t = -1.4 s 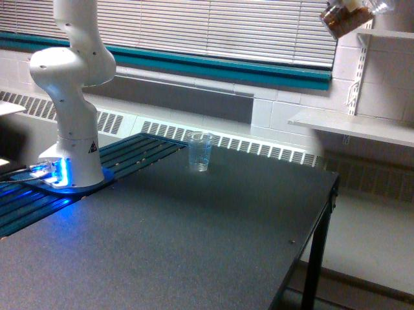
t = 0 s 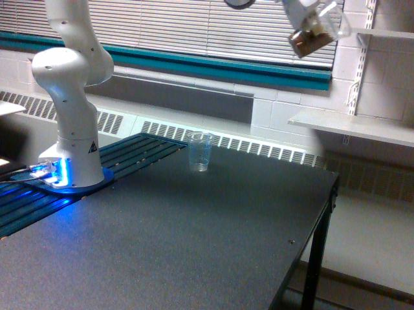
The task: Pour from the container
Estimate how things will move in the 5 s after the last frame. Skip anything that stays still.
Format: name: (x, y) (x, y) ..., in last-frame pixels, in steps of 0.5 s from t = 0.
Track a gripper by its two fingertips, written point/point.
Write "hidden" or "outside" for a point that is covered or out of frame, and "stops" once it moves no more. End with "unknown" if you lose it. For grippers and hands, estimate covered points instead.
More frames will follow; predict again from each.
clear plastic cup: (320, 30) (286, 35) (257, 44) (238, 52) (227, 57) (221, 62) (217, 68) (210, 77) (206, 86) (207, 88) (208, 92)
brown beans: (310, 43) (277, 46) (249, 54) (230, 61) (219, 65) (213, 70) (209, 75) (205, 84) (205, 93) (206, 94) (207, 96)
gripper: (319, 38)/(318, 38) (288, 41)/(287, 41) (257, 50)/(256, 50) (237, 57)/(237, 57) (227, 61)/(227, 61) (220, 66)/(221, 66) (216, 71)/(217, 70) (209, 80)/(210, 79) (204, 90)/(206, 89) (205, 90)/(207, 89) (205, 93)/(206, 92)

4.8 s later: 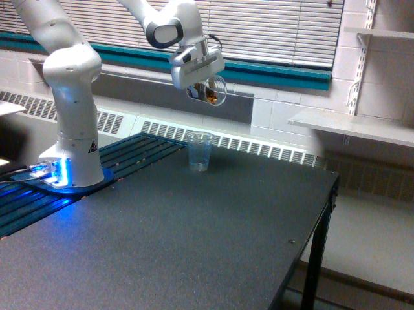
clear plastic cup: (208, 90) (208, 94) (206, 97) (202, 102) (197, 107) (195, 109) (195, 111) (197, 112) (198, 114) (200, 115) (201, 118)
brown beans: (207, 95) (207, 98) (207, 103) (203, 109) (198, 115) (197, 124) (197, 137) (199, 147) (200, 156) (201, 162) (201, 162)
gripper: (205, 91)/(207, 91) (204, 95)/(206, 94) (204, 97)/(205, 96) (200, 101)/(201, 100) (194, 106)/(196, 105) (192, 108)/(194, 107) (191, 109)/(193, 108) (192, 110)/(194, 109) (194, 111)/(195, 110) (195, 113)/(196, 112) (196, 115)/(198, 114)

